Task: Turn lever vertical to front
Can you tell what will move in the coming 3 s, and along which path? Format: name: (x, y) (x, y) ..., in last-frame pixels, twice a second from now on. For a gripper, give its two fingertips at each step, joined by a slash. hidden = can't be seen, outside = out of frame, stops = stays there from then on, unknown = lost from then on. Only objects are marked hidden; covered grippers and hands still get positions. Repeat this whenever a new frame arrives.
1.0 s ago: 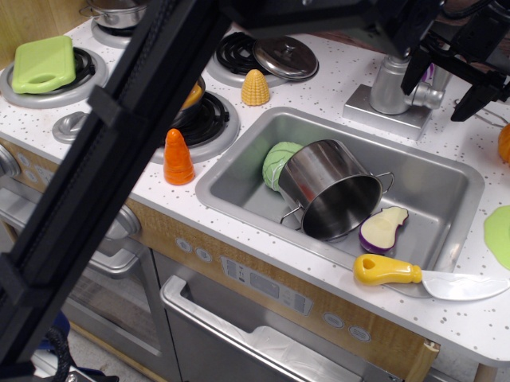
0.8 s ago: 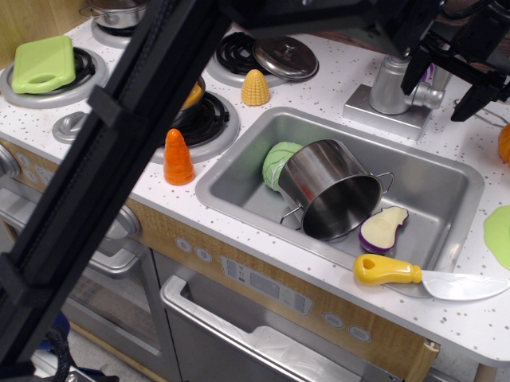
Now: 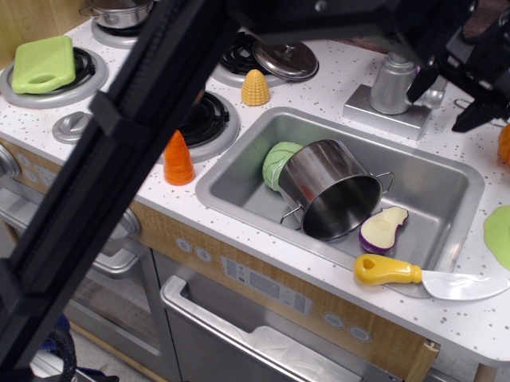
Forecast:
gray faucet lever: (441, 75) (441, 75) (441, 75) (441, 75) (441, 75) (438, 82) (435, 88)
black robot gripper: (411, 101)/(457, 131) (418, 82)/(462, 113) (426, 53)/(471, 80) (424, 55)/(470, 83) (414, 63)/(458, 88) (414, 78)/(450, 98) (415, 93)/(442, 107)

